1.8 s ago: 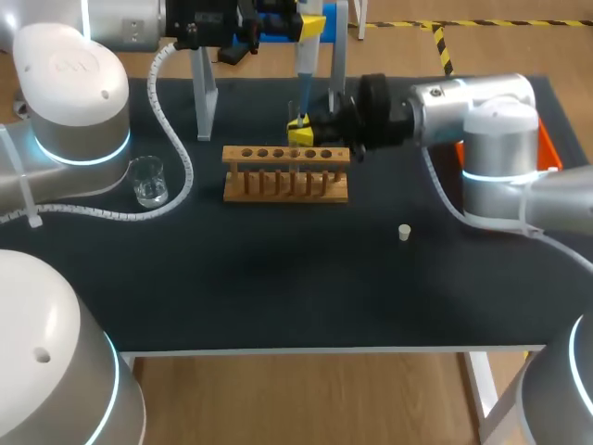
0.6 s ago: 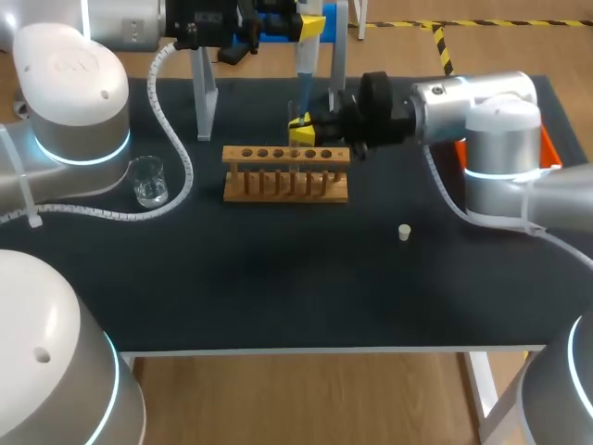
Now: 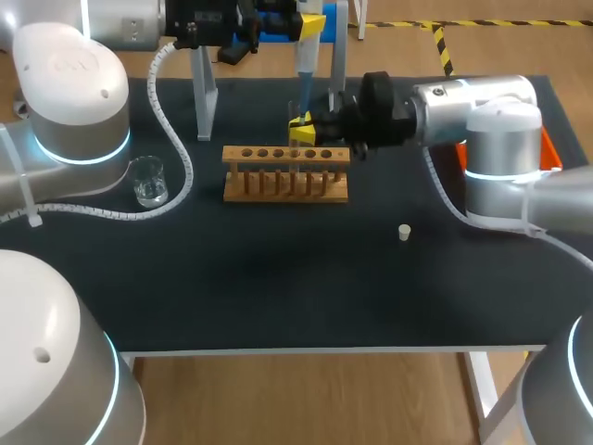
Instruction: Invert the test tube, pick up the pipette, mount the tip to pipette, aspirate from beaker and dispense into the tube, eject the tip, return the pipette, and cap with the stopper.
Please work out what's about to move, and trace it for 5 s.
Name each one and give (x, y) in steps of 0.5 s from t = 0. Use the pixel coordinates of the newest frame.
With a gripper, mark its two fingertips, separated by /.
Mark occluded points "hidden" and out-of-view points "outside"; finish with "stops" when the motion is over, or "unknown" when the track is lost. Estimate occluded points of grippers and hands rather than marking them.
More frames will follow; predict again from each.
white pipette with blue plunger: (309, 29) (309, 26) (310, 19) (310, 28) (309, 30) (308, 29) (292, 32) (218, 44) (149, 52) (120, 61) (116, 61)
translucent blue pipette tip: (302, 110) (302, 108) (303, 101) (301, 110) (301, 111) (301, 111) (287, 112) (222, 121) (163, 129) (140, 134) (136, 133)
robot's left gripper: (320, 9)/(324, 19) (320, 7)/(324, 17) (321, 2)/(325, 12) (319, 10)/(324, 20) (319, 10)/(324, 20) (319, 10)/(324, 20) (307, 9)/(312, 19) (221, 29)/(228, 38) (151, 38)/(157, 46) (124, 48)/(130, 56) (120, 47)/(126, 55)
robot's right gripper: (286, 132)/(286, 129) (286, 128)/(285, 126) (285, 121)/(285, 118) (293, 151)/(287, 132) (340, 202)/(327, 165) (352, 204)/(340, 165) stops

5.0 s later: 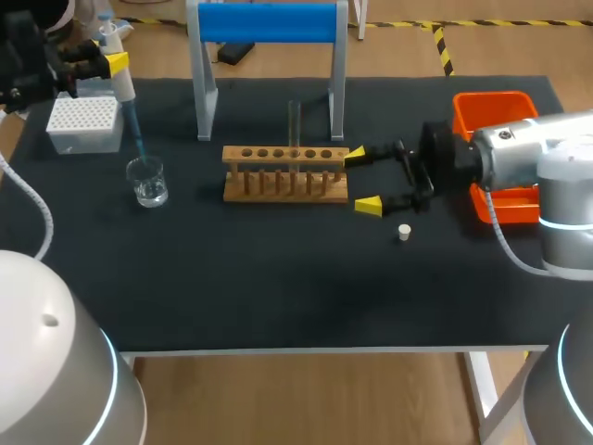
robot's left gripper: (120, 47)/(126, 55) (120, 47)/(126, 54) (120, 47)/(126, 55) (120, 47)/(126, 55) (120, 47)/(126, 54) (120, 47)/(126, 54) (120, 47)/(126, 55) (120, 47)/(126, 55) (120, 47)/(126, 55) (120, 47)/(126, 55) (117, 60)/(123, 67)
robot's right gripper: (352, 204)/(340, 165) (352, 204)/(340, 165) (340, 210)/(329, 171) (290, 217)/(287, 176) (255, 219)/(263, 178) (233, 221)/(244, 182) (216, 219)/(227, 182) (206, 216)/(218, 178) stops

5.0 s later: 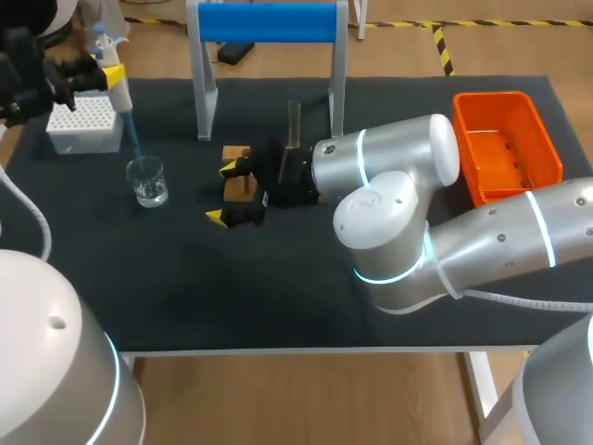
white pipette with blue plunger: (112, 72) (116, 82) (121, 92) (123, 99) stops
translucent blue pipette tip: (134, 141) (137, 149) (140, 157) (142, 162) stops
robot's left gripper: (117, 60)/(123, 67) (122, 73)/(128, 80) (125, 84)/(131, 91) (130, 90)/(136, 97) stops
robot's right gripper: (206, 215)/(218, 178) (206, 215)/(218, 177) (206, 215)/(218, 178) (206, 215)/(217, 178) (206, 215)/(217, 178) (206, 215)/(217, 178) (206, 215)/(217, 177) (206, 216)/(217, 178) (211, 201)/(220, 160) (232, 155)/(237, 112) (242, 102)/(241, 62)

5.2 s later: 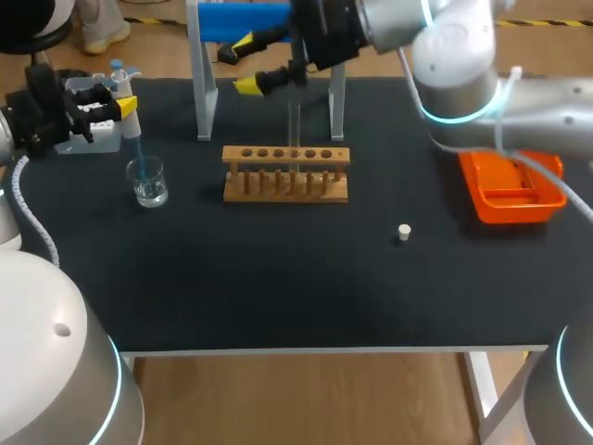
robot's right gripper: (232, 86)/(230, 56) (190, 50)/(189, 48) (149, 43)/(149, 43) (126, 43)/(126, 43) (115, 49)/(115, 49) (110, 59)/(110, 59) (109, 62)/(109, 62) (111, 66)/(111, 66) (113, 73)/(113, 73) (113, 78)/(113, 78) (112, 62)/(110, 55)

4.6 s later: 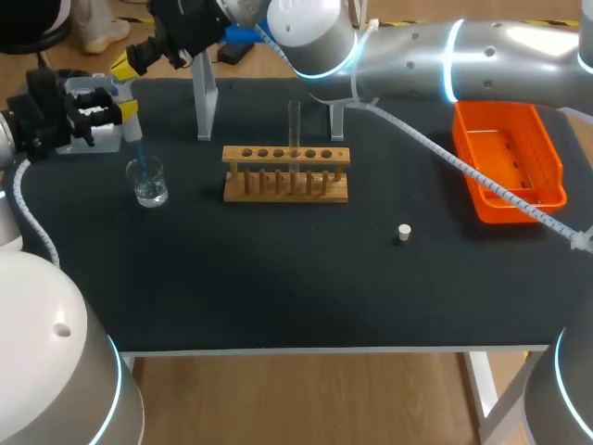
robot's right gripper: (112, 77)/(112, 77) (119, 61)/(117, 49) (203, 66)/(197, 33) (288, 88)/(281, 54) (322, 112)/(315, 76) (328, 133)/(320, 96) (326, 146)/(320, 110) (315, 145)/(308, 109) (300, 144)/(293, 110) (291, 139)/(283, 105) (285, 137)/(277, 103)

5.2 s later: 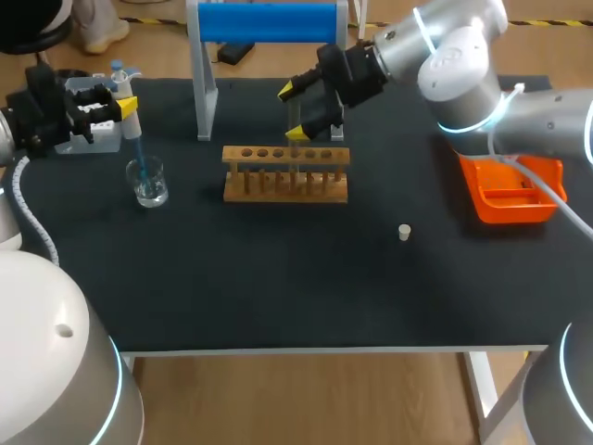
white pipette with blue plunger: (125, 102) (125, 102) (125, 102) (125, 102) (126, 93) (126, 84) (131, 70) (151, 38) (175, 8) (216, 5) (251, 5)
translucent blue pipette tip: (142, 164) (142, 164) (142, 164) (142, 164) (140, 156) (138, 147) (141, 135) (158, 108) (179, 83) (219, 70) (253, 60)
robot's left gripper: (129, 91)/(135, 98) (129, 91)/(135, 98) (129, 91)/(135, 98) (129, 91)/(135, 98) (129, 87)/(135, 95) (128, 72)/(135, 81) (131, 60)/(139, 70) (139, 36)/(146, 46) outside outside outside

